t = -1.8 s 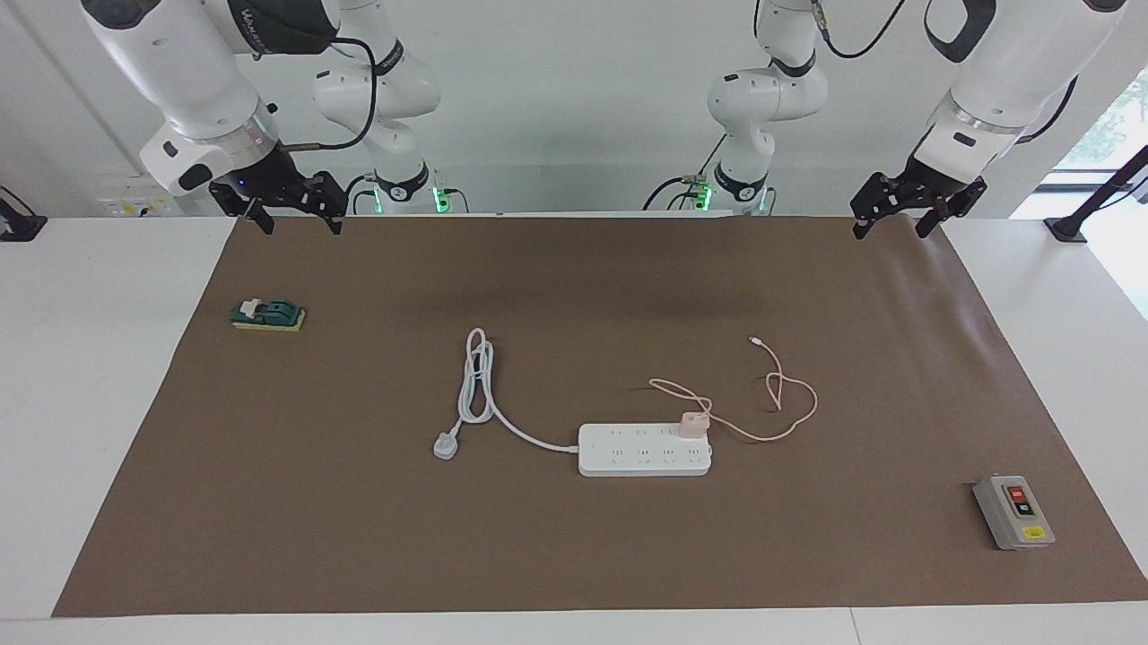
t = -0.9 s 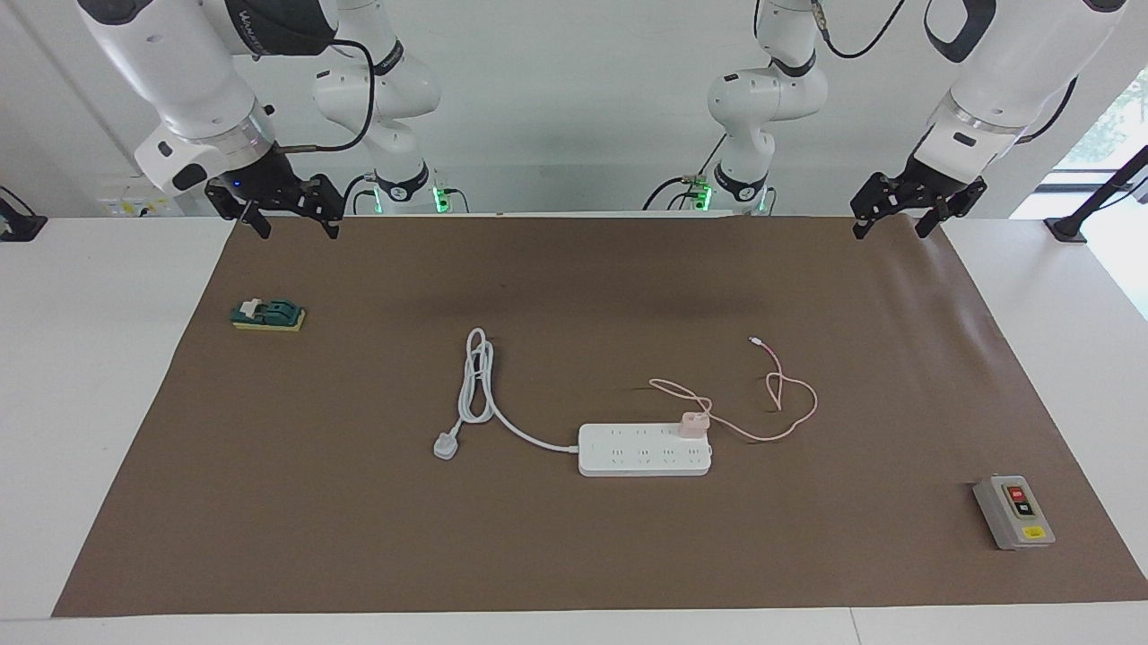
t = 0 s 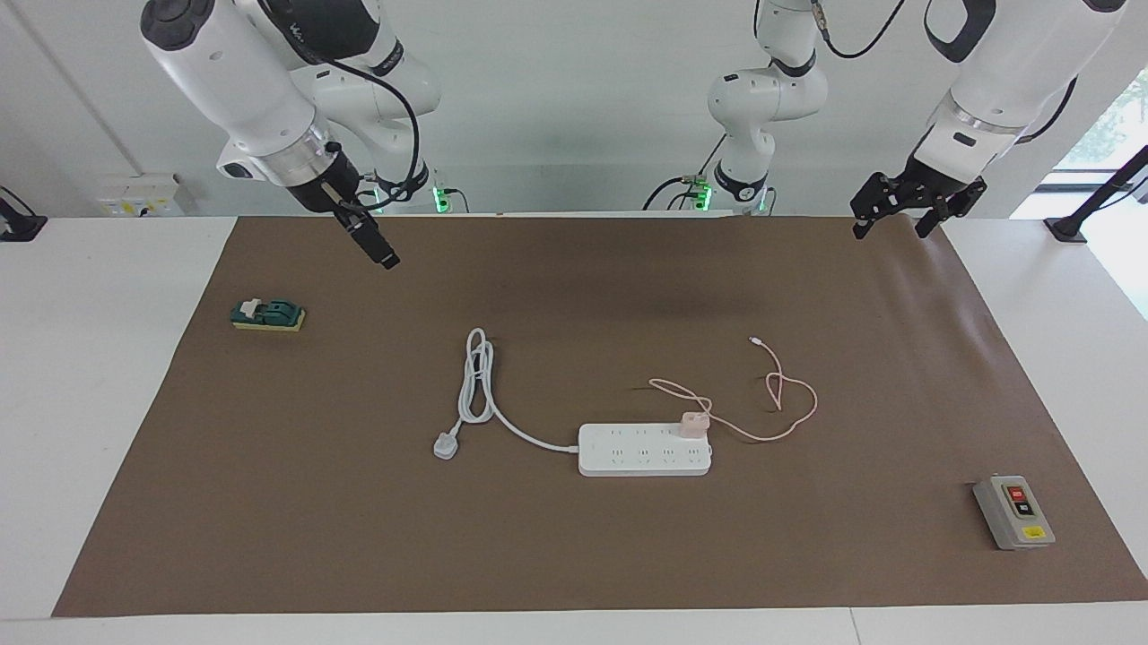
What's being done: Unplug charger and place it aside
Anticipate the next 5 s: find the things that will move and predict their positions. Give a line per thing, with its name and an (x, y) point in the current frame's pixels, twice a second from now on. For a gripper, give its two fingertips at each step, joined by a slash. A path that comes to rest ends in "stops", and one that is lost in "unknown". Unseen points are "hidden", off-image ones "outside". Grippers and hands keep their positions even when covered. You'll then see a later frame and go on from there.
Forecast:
robot's left gripper: (862, 234)/(920, 232) (862, 234)/(920, 232) (858, 234)/(916, 232) (869, 247)/(912, 227) (868, 278)/(877, 241) (817, 388)/(804, 337) (769, 446)/(753, 394) (753, 458)/(736, 406) (735, 462)/(720, 411) (720, 453)/(708, 404) (713, 452)/(701, 404)
robot's right gripper: (363, 224)/(391, 260) (412, 261)/(422, 308) (479, 285)/(482, 333) (506, 305)/(506, 353) (544, 331)/(549, 377) (555, 336)/(561, 382) (561, 350)/(565, 395) (571, 371)/(575, 416) (571, 387)/(576, 430) (580, 401)/(586, 445) (585, 415)/(591, 459)

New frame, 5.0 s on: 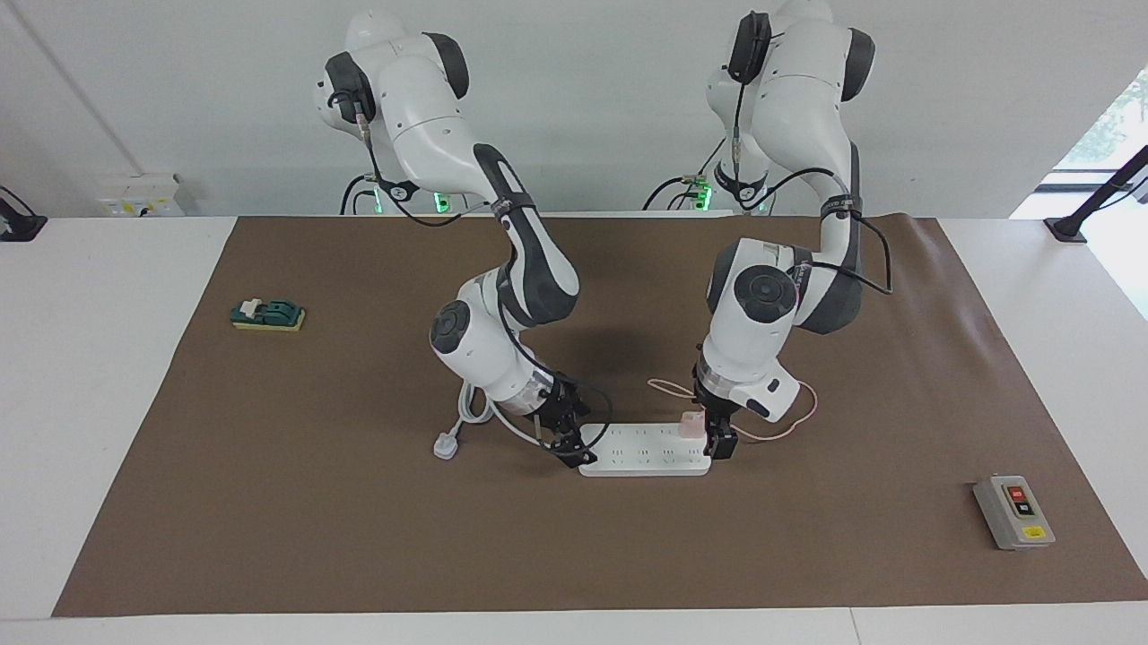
pink charger with cable: (694, 425) (694, 425) (694, 425) (694, 425) (694, 423) (694, 423) (704, 413) (715, 401) (725, 394) (749, 371) (771, 335)
robot's left gripper: (712, 452)/(700, 404) (710, 450)/(699, 408) (698, 446)/(689, 406) (694, 438)/(689, 413) (694, 434)/(690, 419) (694, 434)/(690, 419) (696, 430)/(693, 414) (719, 408)/(716, 391) (723, 402)/(727, 386) (749, 366)/(760, 355) (773, 310)/(788, 305)
robot's right gripper: (585, 415)/(591, 459) (589, 421)/(595, 465) (589, 427)/(596, 472) (589, 428)/(596, 470) (589, 428)/(596, 470) (589, 428)/(596, 470) (589, 428)/(597, 470) (589, 428)/(596, 470) (589, 426)/(598, 471) (550, 397)/(565, 442) (445, 340)/(474, 380)

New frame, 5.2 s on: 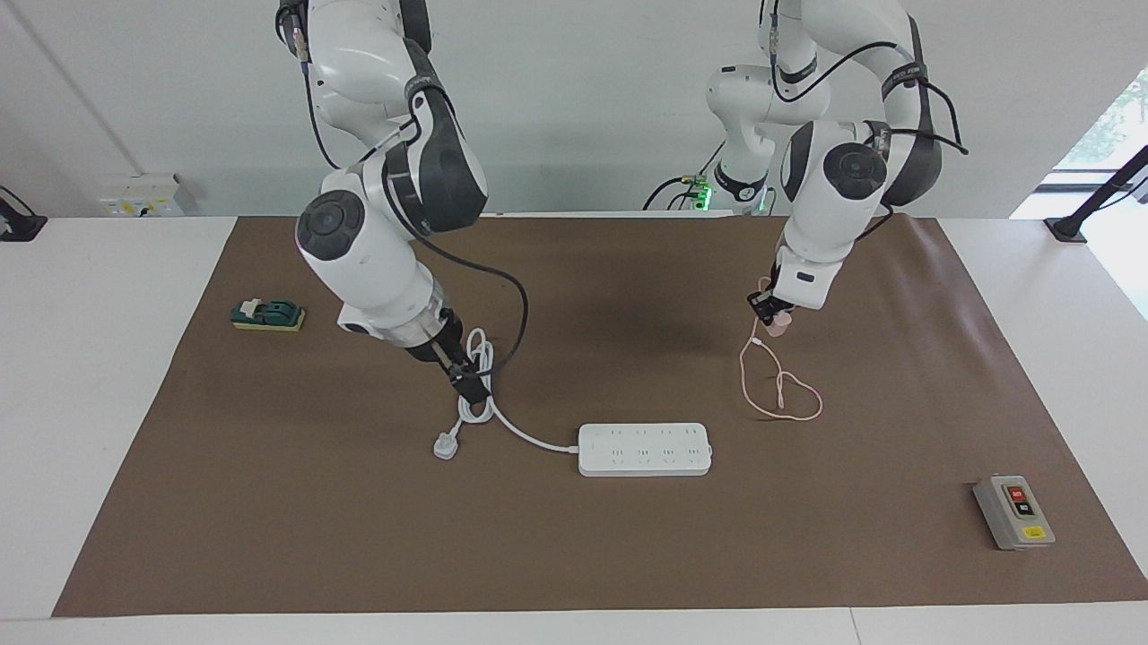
pink charger with cable: (777, 322) (779, 308) (791, 319) (804, 330) stops
robot's left gripper: (775, 299)/(791, 295) (769, 305)/(784, 305) (780, 309)/(803, 310) (811, 304)/(855, 303) (856, 288)/(903, 280) (897, 239)/(945, 227) (891, 247)/(941, 236) (883, 254)/(935, 244) (868, 250)/(924, 247) (859, 246)/(915, 243) (859, 245)/(914, 243)
robot's right gripper: (415, 314)/(452, 348) (304, 266)/(367, 269) (290, 239)/(356, 238) (279, 239)/(342, 241) (282, 244)/(346, 244) (238, 251)/(305, 248) stops

